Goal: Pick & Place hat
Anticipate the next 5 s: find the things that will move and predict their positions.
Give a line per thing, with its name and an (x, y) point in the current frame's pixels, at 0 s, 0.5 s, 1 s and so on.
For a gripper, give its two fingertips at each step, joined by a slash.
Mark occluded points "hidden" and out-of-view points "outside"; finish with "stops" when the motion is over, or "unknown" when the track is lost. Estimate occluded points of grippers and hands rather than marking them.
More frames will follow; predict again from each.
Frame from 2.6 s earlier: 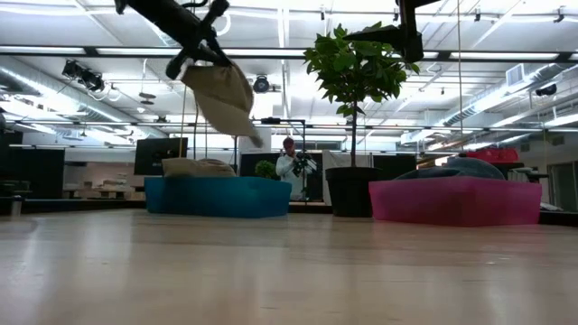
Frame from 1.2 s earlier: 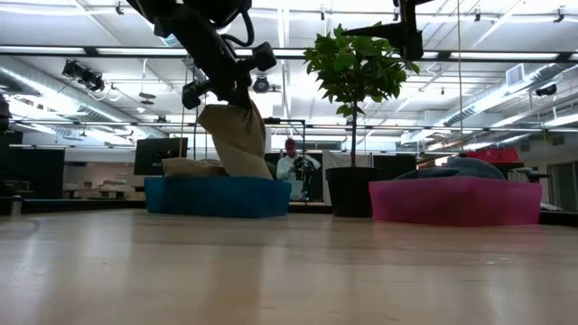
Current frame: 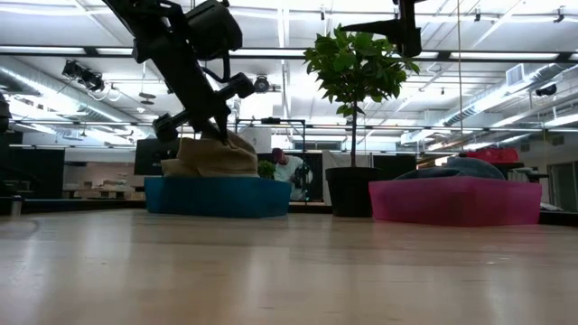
tan baseball cap: (218, 159) (215, 163) (215, 163) (214, 164) (210, 165) stops
robot's left gripper: (224, 137)/(225, 137) (211, 131)/(220, 127) (218, 108)/(231, 99) (232, 89)/(241, 80) (222, 152)/(232, 147) (197, 160)/(207, 158) (209, 124)/(216, 119) (224, 50)/(225, 47) (222, 34)/(222, 34) (180, 20)/(180, 20) (163, 4)/(163, 4)
robot's right gripper: outside/(340, 28) outside/(340, 27) outside/(340, 29) outside/(340, 37) outside/(341, 43) outside/(343, 43) outside/(343, 42) outside/(343, 42) outside/(346, 51) (333, 5)/(349, 58) (333, 5)/(348, 58)

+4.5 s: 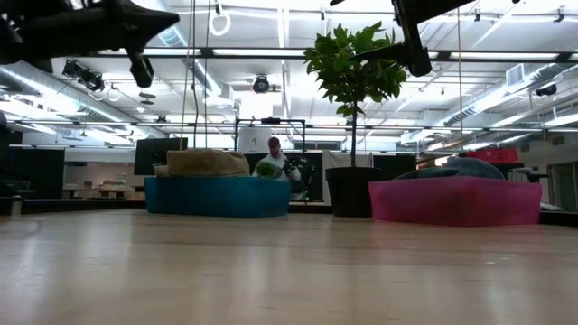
robot's left gripper: (180, 20)/(180, 20) (163, 4)/(163, 4) outside (145, 13)/(145, 13) (153, 44)/(153, 44) (149, 43)/(149, 43) (146, 50)/(146, 50) stops
robot's right gripper: (333, 5)/(349, 58) (333, 5)/(348, 58) (332, 1)/(348, 55) (332, 4)/(348, 57) (334, 19)/(352, 70) (337, 30)/(348, 60) (353, 18)/(354, 19) (378, 3)/(378, 4) (379, 19)/(379, 20) (422, 17)/(422, 18) outside

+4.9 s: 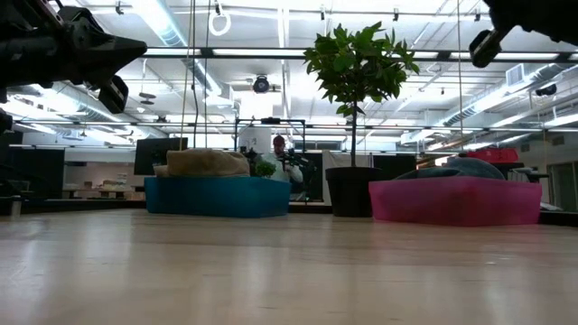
robot's right gripper: outside outside outside (481, 8)/(480, 8) (468, 35)/(468, 36) (464, 55)/(464, 56) (463, 77)/(462, 78) (463, 70)/(462, 71) (470, 73)/(468, 74) stops

